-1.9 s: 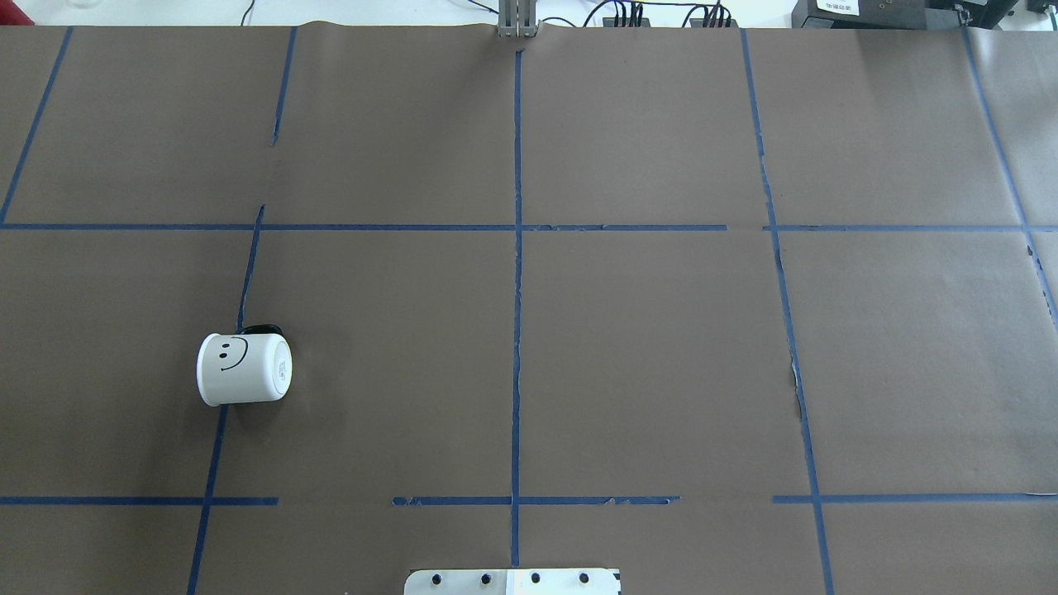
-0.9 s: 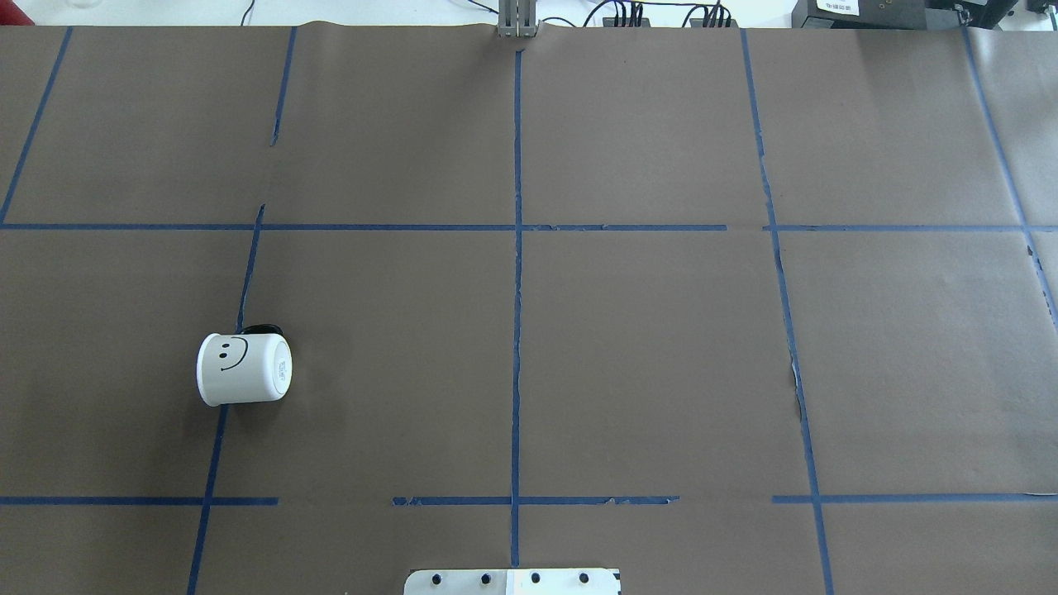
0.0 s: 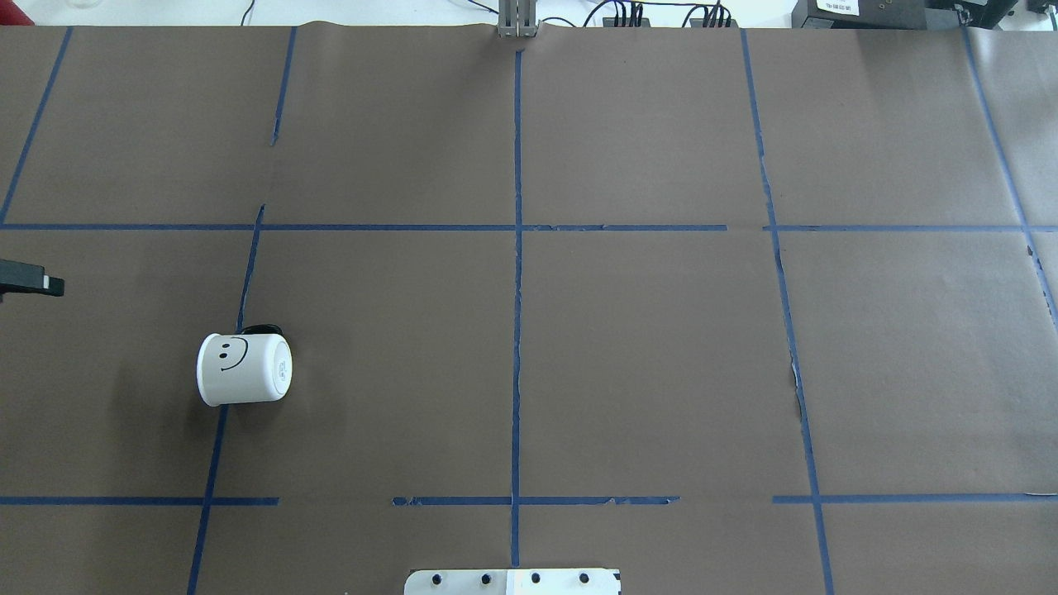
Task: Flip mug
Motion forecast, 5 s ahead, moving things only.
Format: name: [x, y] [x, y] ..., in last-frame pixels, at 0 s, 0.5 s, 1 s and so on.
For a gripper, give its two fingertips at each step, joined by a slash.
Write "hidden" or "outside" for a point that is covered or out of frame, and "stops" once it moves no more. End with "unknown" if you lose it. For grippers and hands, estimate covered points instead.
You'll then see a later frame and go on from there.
white smiley mug with black handle: [245, 367] [245, 367] [245, 367] [245, 367] [245, 367] [247, 369] [268, 362] [322, 327] [389, 285] [475, 253] [531, 277]
black robot gripper: [63, 288]/[30, 316] [103, 314]/[69, 341] [158, 343]/[128, 372] [196, 329]/[174, 360] [219, 332]/[206, 361] [241, 346]/[229, 370] [272, 347]/[262, 360] [329, 311]/[319, 323] [406, 266]/[393, 278] [509, 234]/[493, 244] [568, 262]/[553, 267]

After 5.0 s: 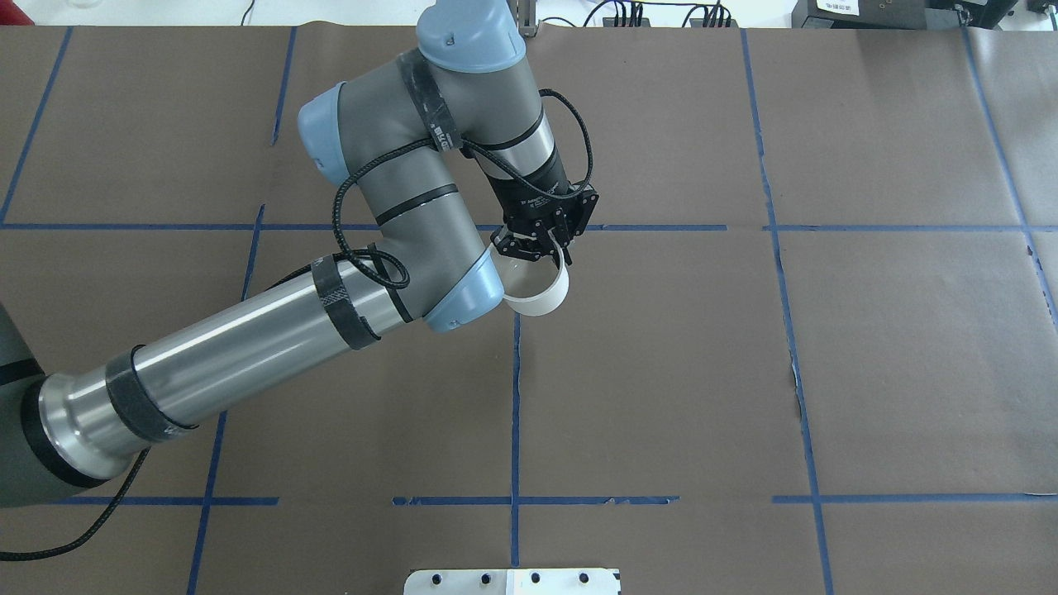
white smiley mug with black handle: [532, 278] [505, 281] [503, 295] [510, 304] stops
black robot gripper: [569, 263]/[554, 268] [543, 272]/[529, 272] [539, 294]/[526, 291] [554, 308]/[527, 301] [576, 291]/[525, 284] [538, 250]/[463, 251] [321, 198]/[241, 191] outside outside outside outside

